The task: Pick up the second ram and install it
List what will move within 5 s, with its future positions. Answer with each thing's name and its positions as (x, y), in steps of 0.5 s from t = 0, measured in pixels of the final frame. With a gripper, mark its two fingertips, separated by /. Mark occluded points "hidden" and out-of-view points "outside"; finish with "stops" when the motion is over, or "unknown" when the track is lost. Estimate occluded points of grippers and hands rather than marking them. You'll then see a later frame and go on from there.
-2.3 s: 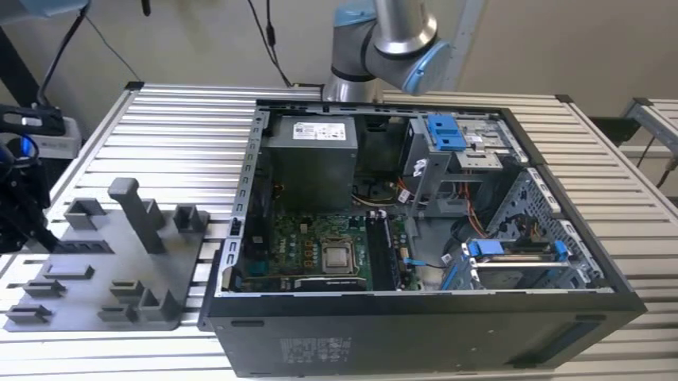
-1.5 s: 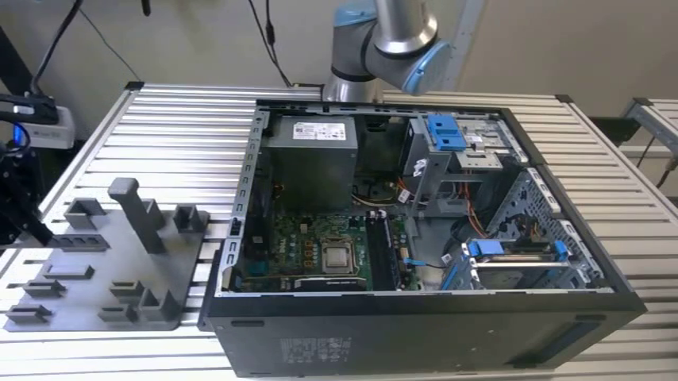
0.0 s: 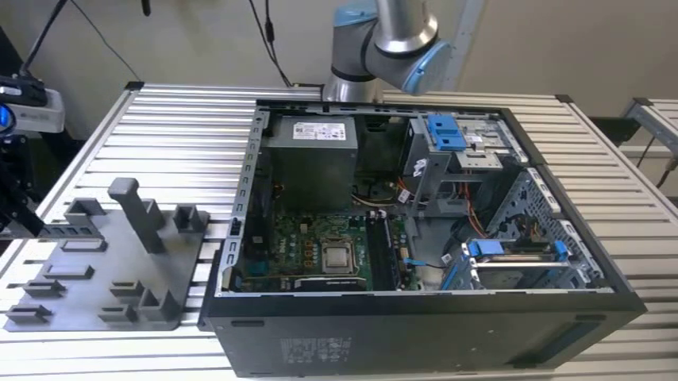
RAM stick: (40, 231) (39, 230) (39, 229) (38, 228) (36, 227) (34, 225) (32, 222) (29, 220) (27, 218) stops
gripper: (33, 233)/(31, 236) (32, 232)/(30, 235) (31, 231)/(29, 234) (30, 230)/(28, 233) (29, 229)/(27, 232) (29, 229)/(27, 232) (27, 227)/(26, 231) (23, 223)/(21, 226) (20, 219)/(17, 223) stops

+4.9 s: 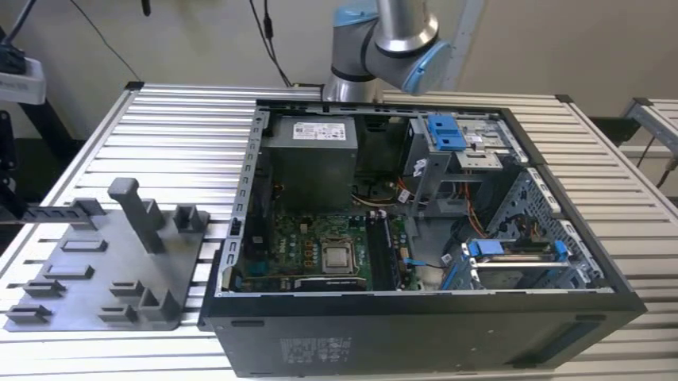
RAM stick: (23, 215) (22, 214) (21, 214) (19, 213) (18, 212) (17, 212) (15, 212) (13, 211) stops
gripper: (16, 216)/(14, 220) (14, 215)/(12, 219) (13, 215)/(11, 218) (11, 214)/(9, 218) (10, 214)/(8, 217) (9, 214)/(7, 217) (8, 213)/(5, 217) stops

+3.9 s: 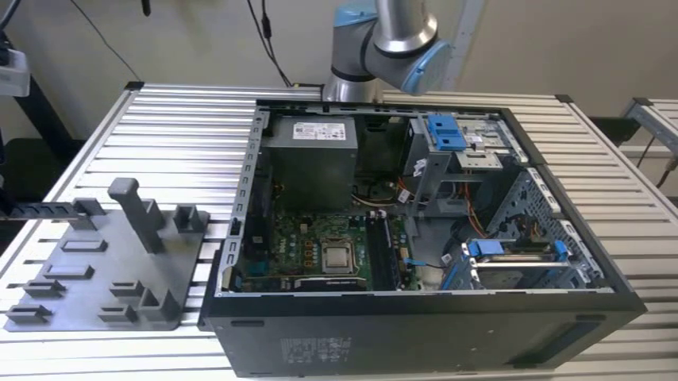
RAM stick: (12, 211) (11, 211) (10, 211) (9, 211) (8, 211) (7, 209) (5, 207) (4, 205) (2, 203) (1, 197) (0, 190)
gripper: (5, 213)/(3, 216) (4, 212)/(2, 216) (3, 212)/(1, 216) (3, 212)/(0, 215) (1, 212)/outside (1, 212)/outside (1, 212)/outside outside outside outside outside

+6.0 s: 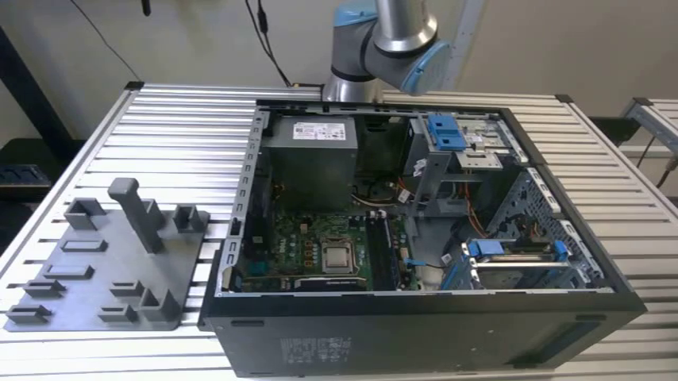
RAM stick: (0, 175) (0, 167) (0, 161) (0, 156) (0, 152) (0, 151) (10, 152) (23, 152) (36, 152) (61, 153) (86, 153)
gripper: outside outside outside outside outside outside outside outside (25, 155)/(23, 158) (50, 154)/(48, 158) (76, 154)/(74, 158)

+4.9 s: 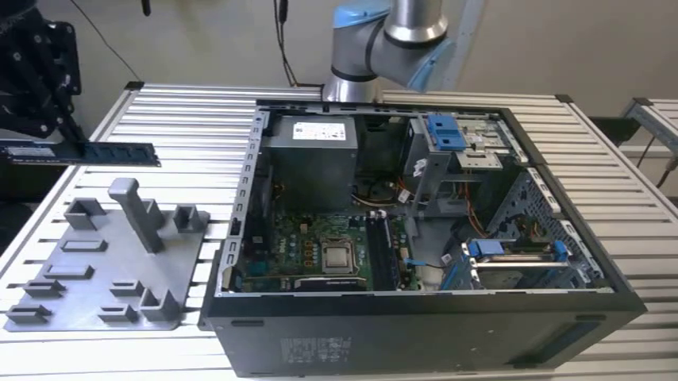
RAM stick: (82, 153) (105, 153) (129, 153) (152, 153) (176, 153) (199, 154) (222, 154) (245, 154) (267, 155) (287, 155) (308, 155)
gripper: (71, 154)/(69, 158) (96, 154)/(95, 158) (122, 154)/(120, 158) (146, 154)/(144, 158) (170, 154)/(169, 158) (193, 154)/(192, 158) (216, 154)/(215, 158) (239, 154)/(238, 158) (260, 154)/(260, 158) (281, 154)/(281, 158) (302, 154)/(301, 157)

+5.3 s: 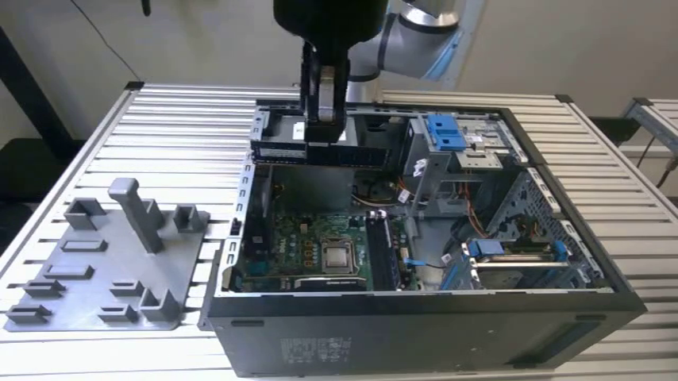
RAM stick: (320, 155) (339, 155) (357, 155) (370, 155) (380, 156) (384, 156) (387, 156) (389, 158) (400, 159) (408, 160) (411, 160)
gripper: (314, 154)/(314, 157) (334, 154)/(335, 157) (351, 154)/(351, 157) (363, 155)/(364, 158) (373, 155)/(374, 158) (380, 155)/(381, 158) (380, 155)/(381, 158) (381, 157)/(382, 159) (391, 158)/(391, 161) (404, 159)/(405, 162) (405, 159)/(406, 162)

